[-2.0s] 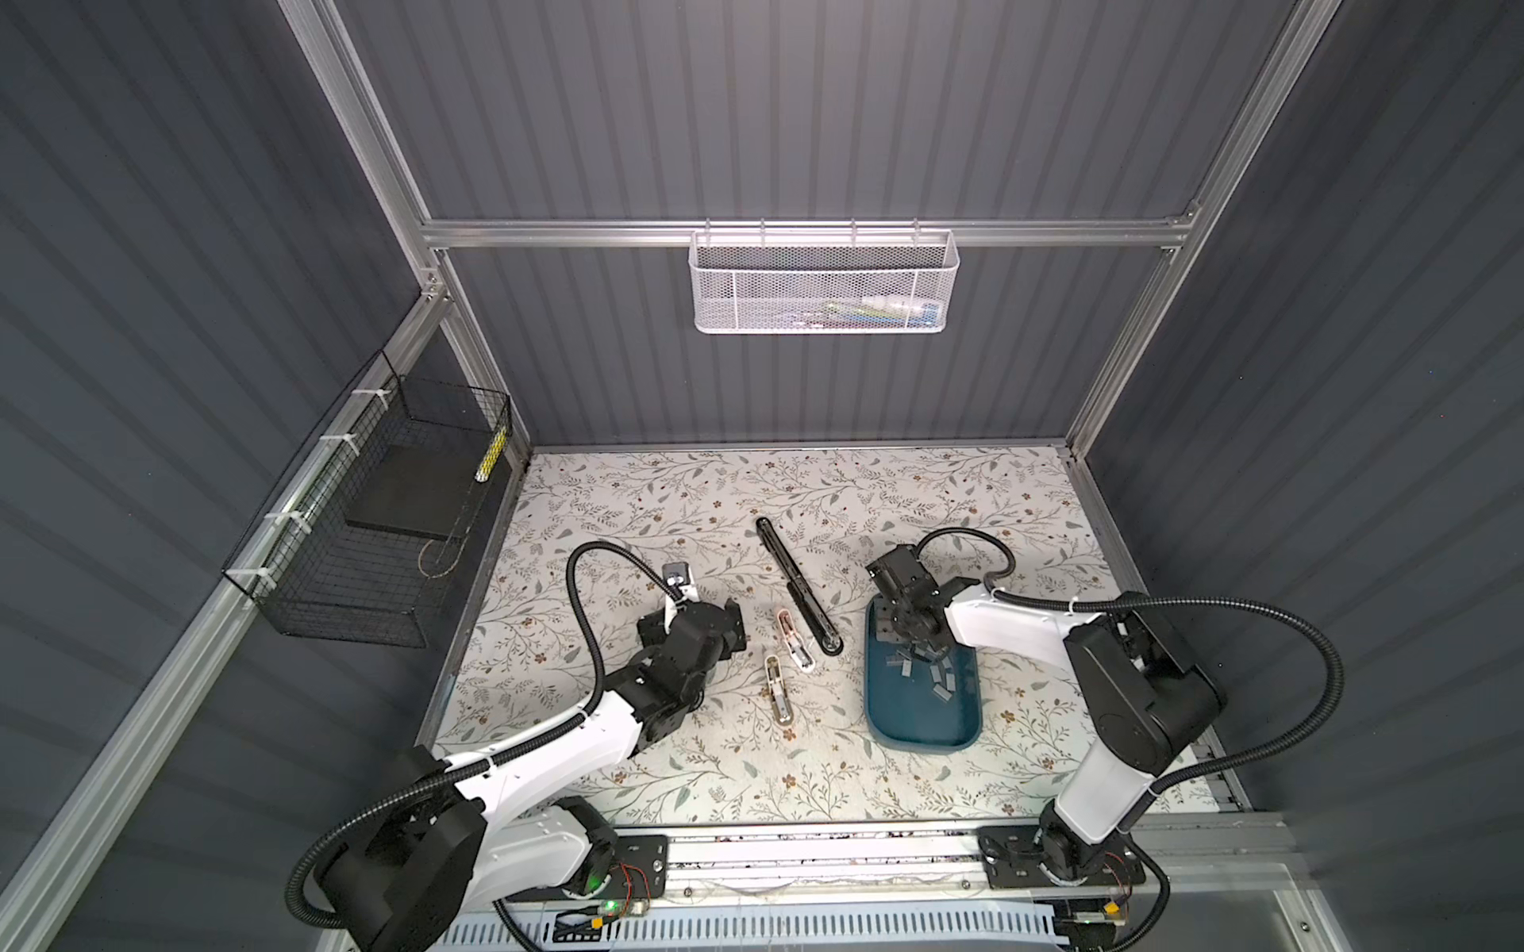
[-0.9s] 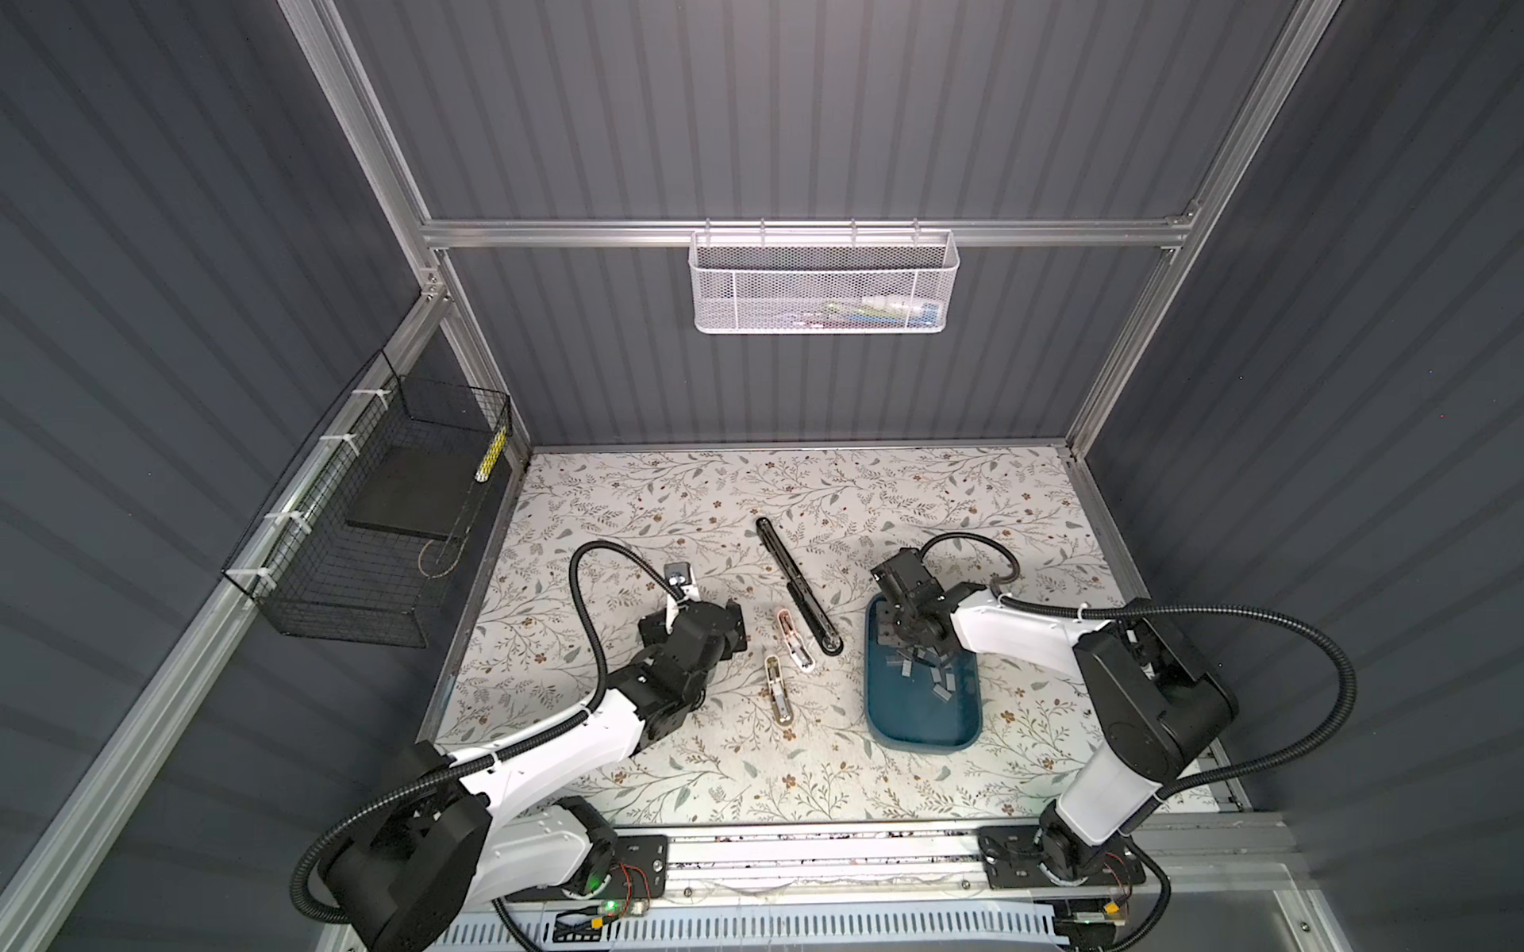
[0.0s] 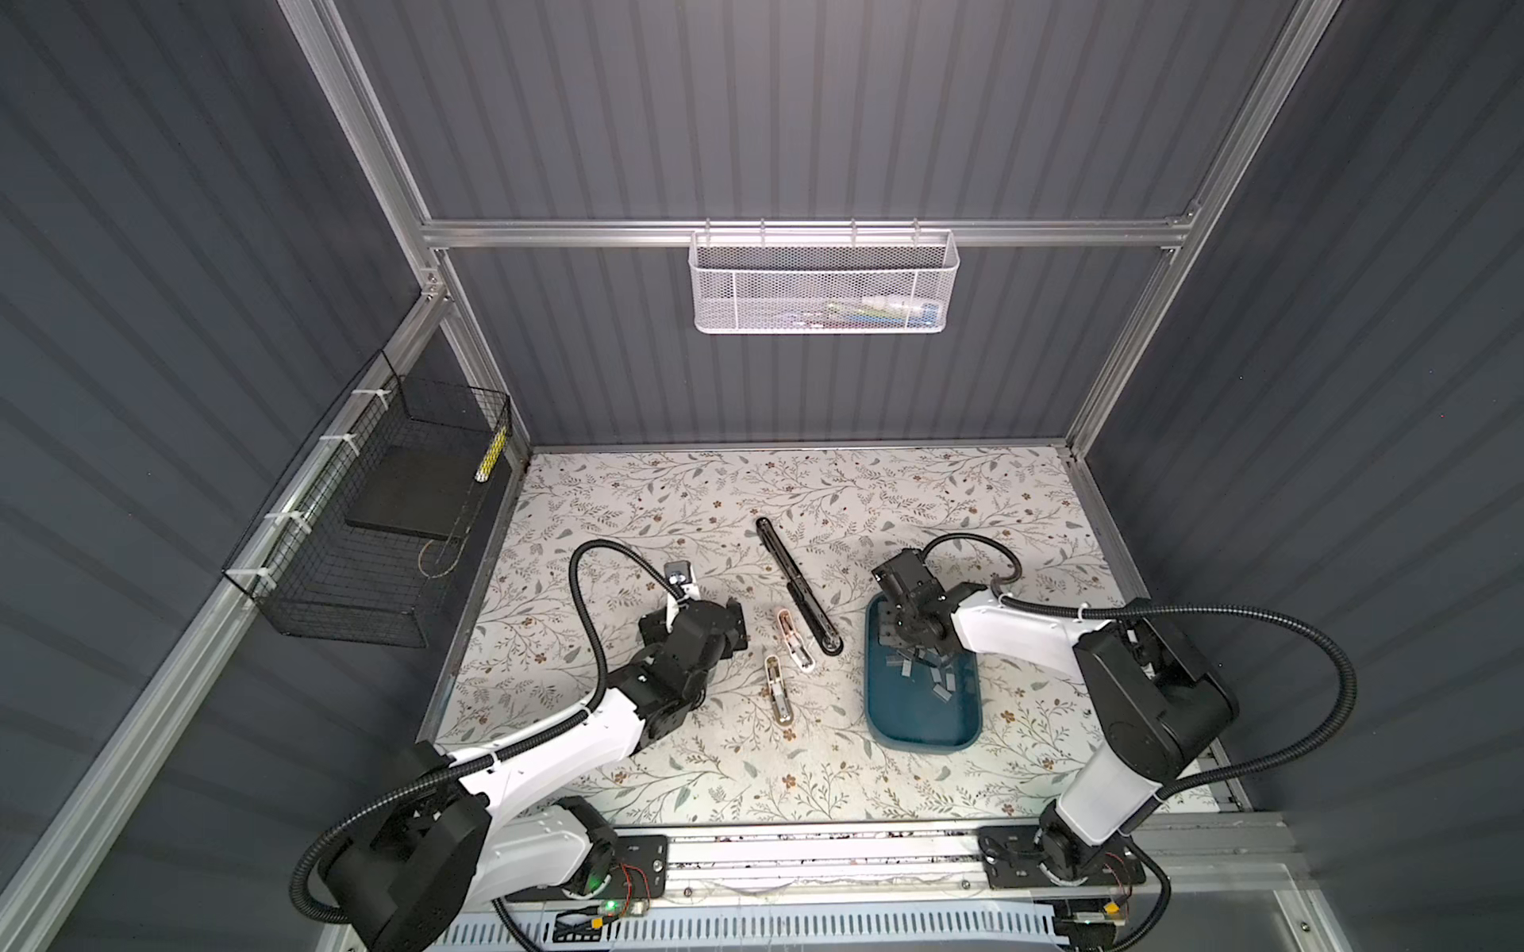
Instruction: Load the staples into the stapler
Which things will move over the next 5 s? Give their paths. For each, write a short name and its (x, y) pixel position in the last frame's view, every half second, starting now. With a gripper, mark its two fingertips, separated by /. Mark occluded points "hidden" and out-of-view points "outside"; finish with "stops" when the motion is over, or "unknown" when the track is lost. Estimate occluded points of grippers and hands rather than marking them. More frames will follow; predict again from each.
robot's right gripper: (892, 626)/(905, 627) (886, 625)/(899, 626) (885, 627)/(891, 628) (883, 631)/(895, 633) (874, 629)/(889, 631) (878, 623)/(889, 623) (880, 623)/(887, 623) (888, 623)/(894, 623) (875, 620)/(882, 619) (812, 658)/(818, 655) (766, 670)/(773, 667)

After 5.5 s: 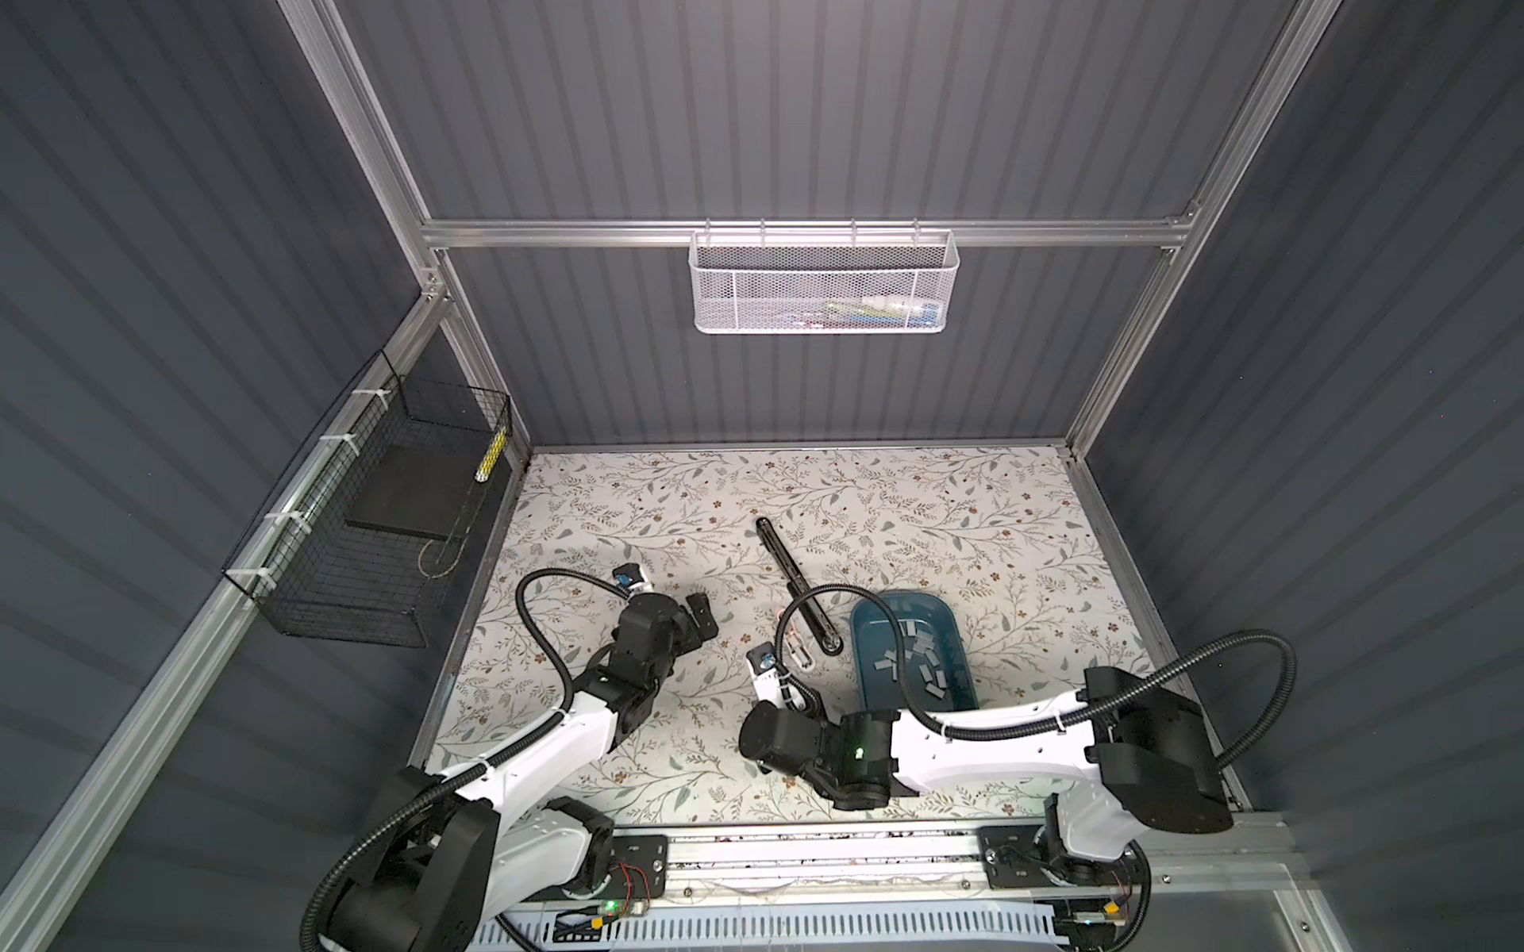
robot's right gripper: (754, 705)/(760, 701) (766, 690)/(773, 687) stops

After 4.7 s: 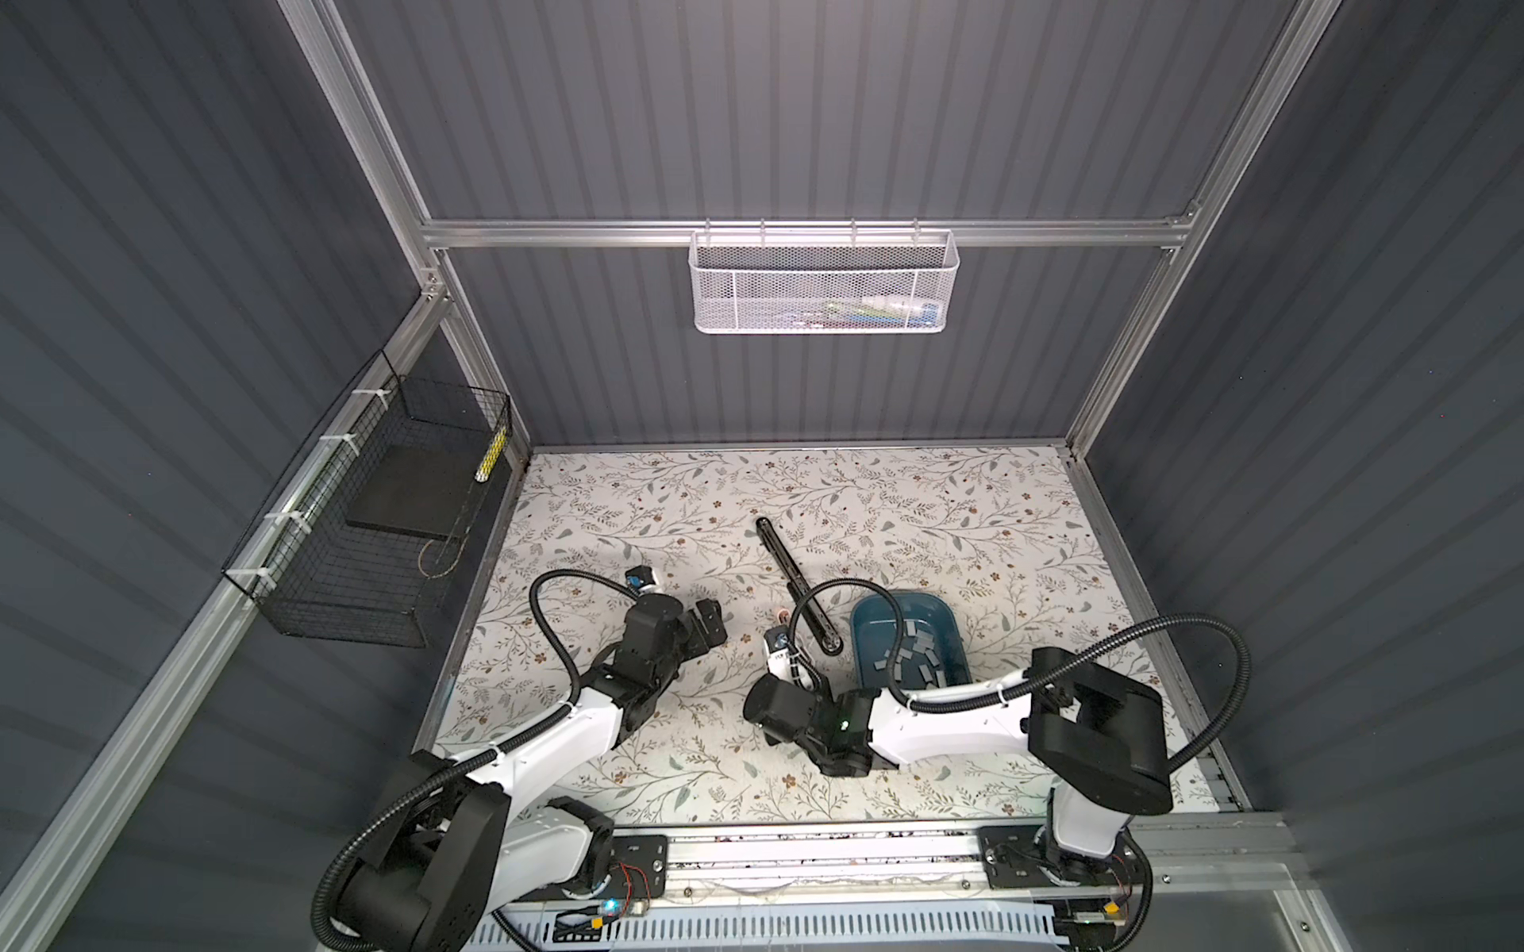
robot's left gripper: (666, 625)/(717, 605) (666, 625)/(717, 605) (667, 626)/(717, 606) (667, 626)/(717, 606) (667, 626)/(717, 606) (668, 627)/(718, 606) (668, 627)/(718, 606) (672, 628)/(721, 607) (674, 629)/(727, 624) (671, 643)/(726, 641) (668, 640)/(723, 638)
robot's right gripper: (771, 688)/(777, 685) (771, 687)/(777, 685) (772, 689)/(778, 686) (776, 692)/(782, 689) (780, 696)/(786, 694) (779, 694)/(792, 689) (780, 693)/(793, 689) (820, 651)/(841, 647) (888, 649)/(911, 648) (888, 633)/(906, 633) (892, 631)/(908, 631)

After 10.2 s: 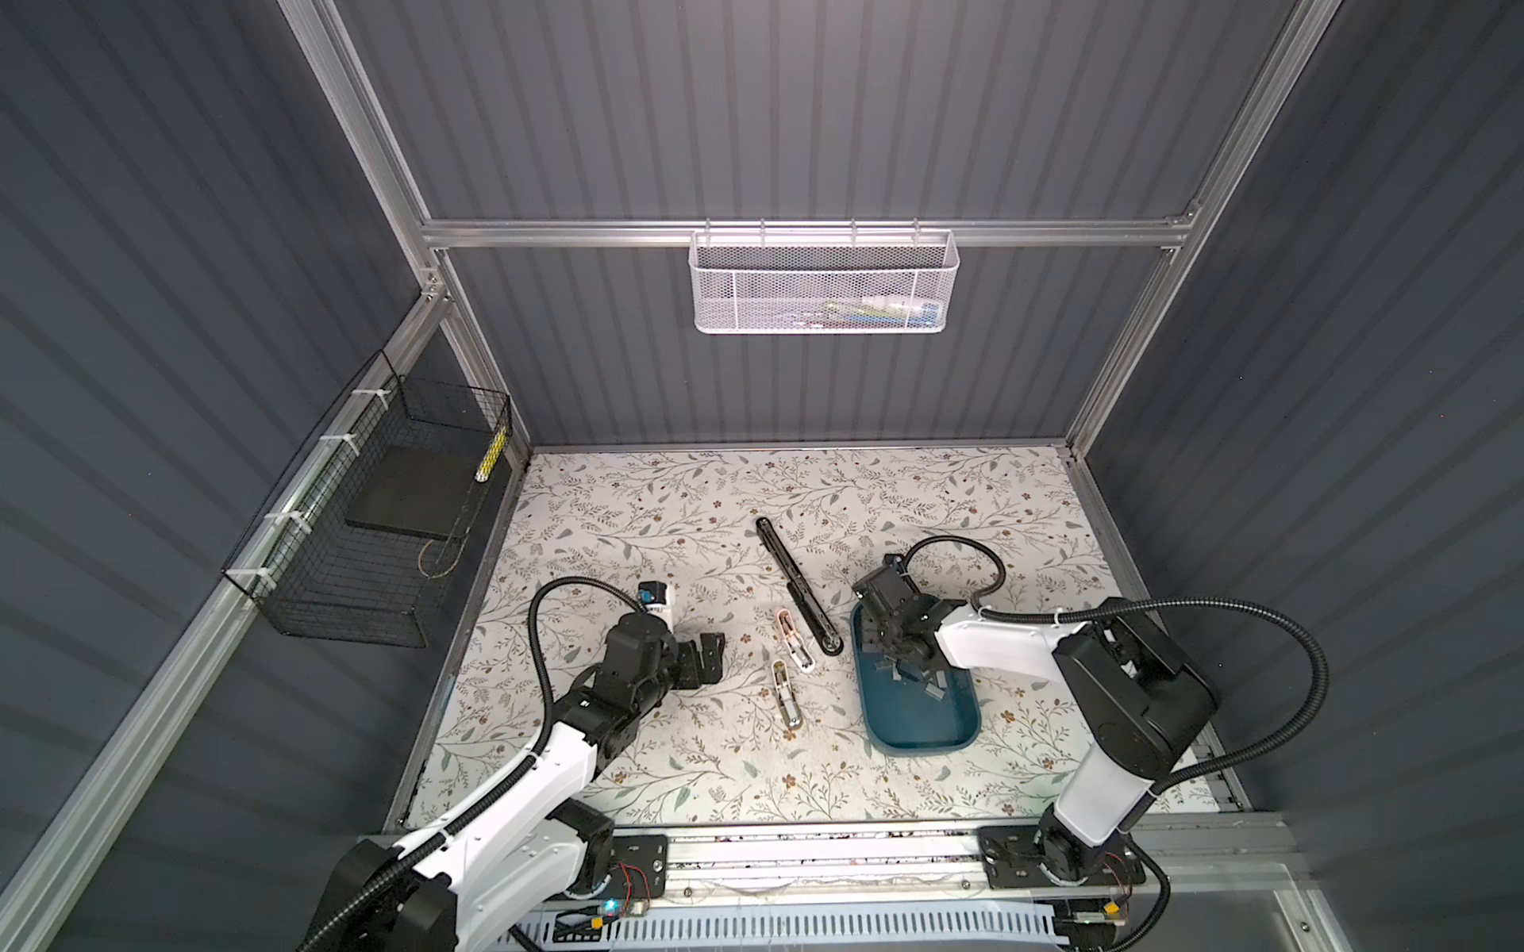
robot's right gripper: (877, 626)/(887, 626) (878, 626)/(885, 626) (869, 611)/(875, 610) (822, 632)/(828, 629) (802, 644)/(808, 641) stops

